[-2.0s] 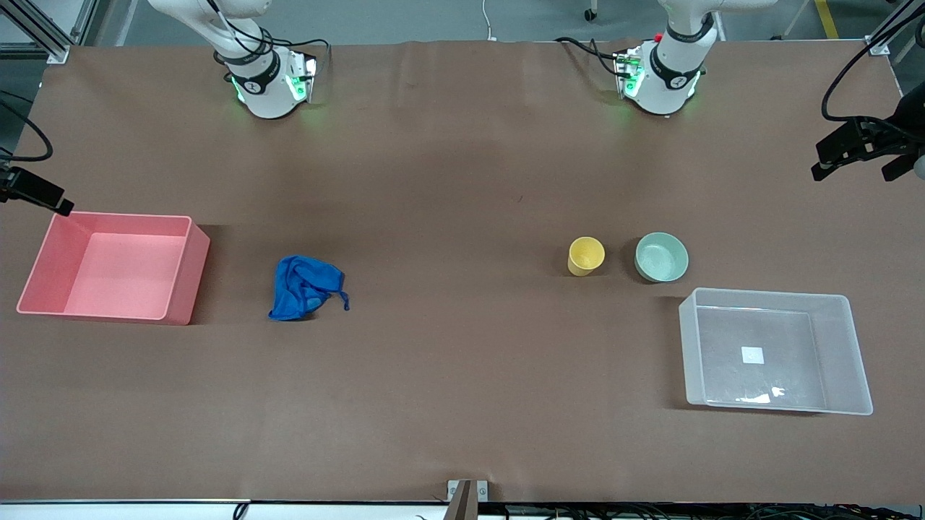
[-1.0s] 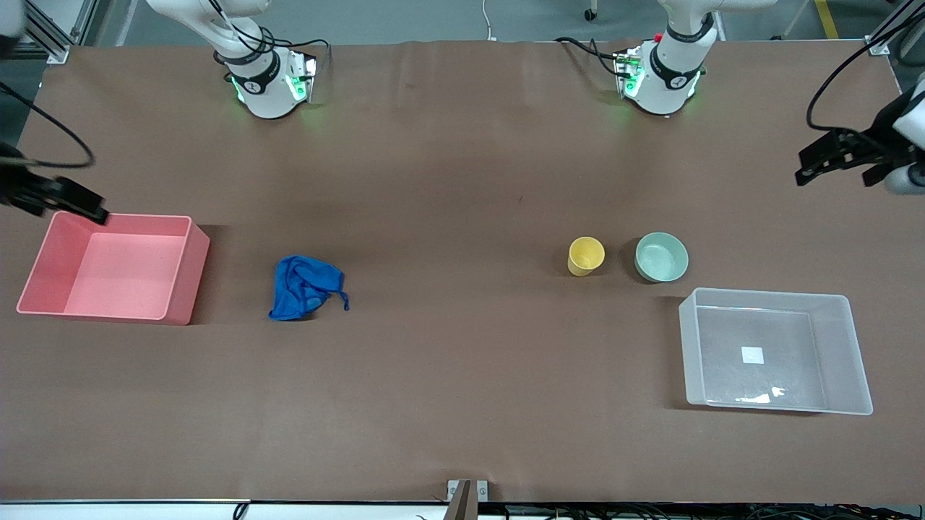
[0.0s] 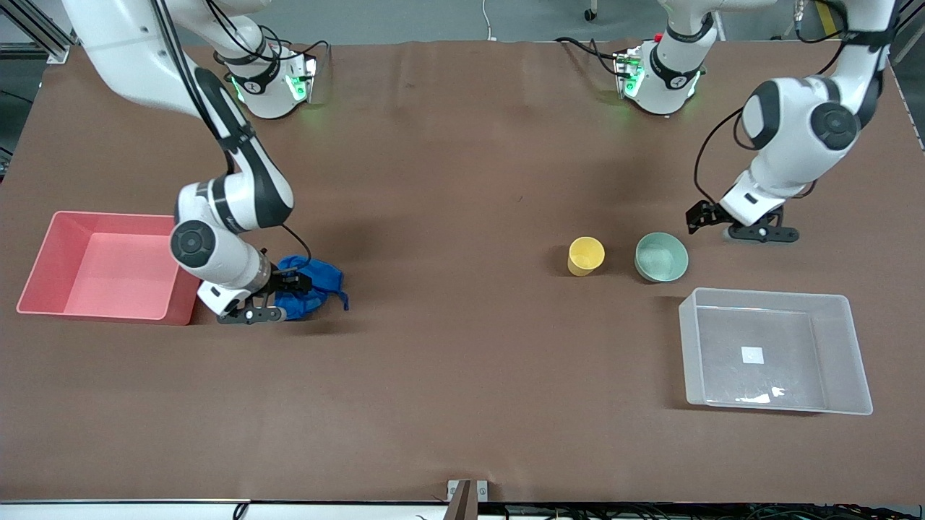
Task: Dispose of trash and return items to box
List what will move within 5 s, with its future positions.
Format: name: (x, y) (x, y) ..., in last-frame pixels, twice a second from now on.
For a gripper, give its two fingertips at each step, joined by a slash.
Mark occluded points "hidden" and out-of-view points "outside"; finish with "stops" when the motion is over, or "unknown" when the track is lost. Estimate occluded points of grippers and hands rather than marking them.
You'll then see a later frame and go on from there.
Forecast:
blue cloth: (305, 286) (305, 286) (302, 283) (269, 273) (162, 256) (105, 257) (135, 261) (149, 266) stops
green bowl: (661, 257) (661, 257) (664, 253) (669, 250) (687, 255) (746, 277) (758, 321) (752, 343) (739, 345) stops
robot's left gripper: (692, 231)/(731, 234) (673, 242)/(709, 244) (673, 251)/(700, 252) (685, 257)/(688, 258) (707, 256)/(708, 256) (773, 282)/(775, 282) (777, 324)/(779, 324) (772, 347)/(774, 347) (760, 348)/(763, 348) (752, 347)/(771, 348) (782, 327)/(831, 336)
robot's right gripper: (265, 293)/(304, 290) (272, 294)/(308, 291) (283, 290)/(301, 290) (261, 276)/(268, 276) (133, 257)/(141, 257) (83, 265)/(89, 264) (117, 266)/(123, 265) (128, 268)/(146, 266) (66, 267)/(111, 266) (27, 223)/(82, 228) (3, 198)/(62, 205)

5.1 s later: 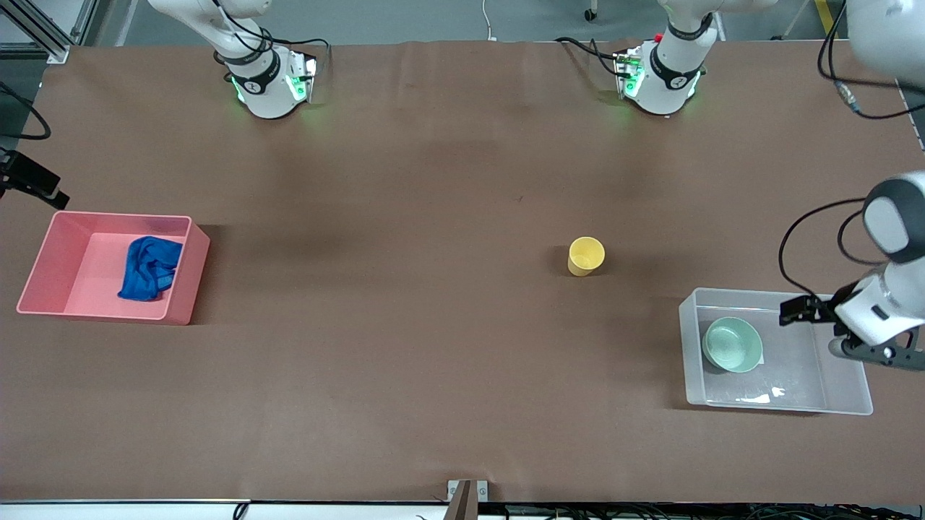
yellow cup: (585, 256) (585, 256) (585, 256) (585, 256) (585, 256) (585, 253) (605, 253) (688, 279) (741, 316) (748, 329) (745, 331)
robot's left gripper: (782, 320)/(832, 330) (757, 234)/(811, 242) (671, 215)/(719, 220) (614, 238)/(653, 243) (594, 254)/(628, 259) (594, 254)/(611, 256) (608, 255)/(609, 256) (706, 279)/(708, 279) (759, 322)/(761, 322) (765, 332)/(767, 332) (751, 328)/(757, 328)

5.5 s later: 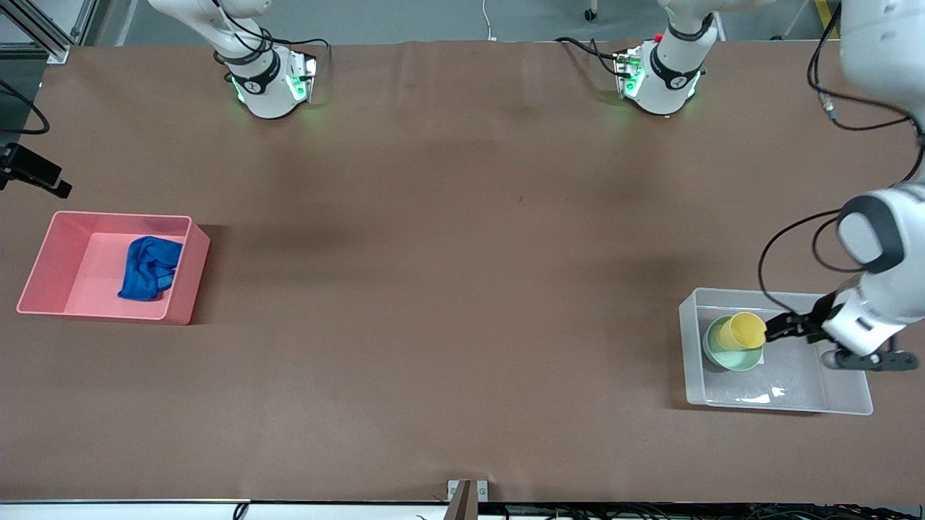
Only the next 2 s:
robot's left gripper: (768, 337)/(804, 338) (803, 272)/(859, 276) (804, 199)/(868, 203) (826, 163)/(895, 167) (822, 163)/(889, 164)

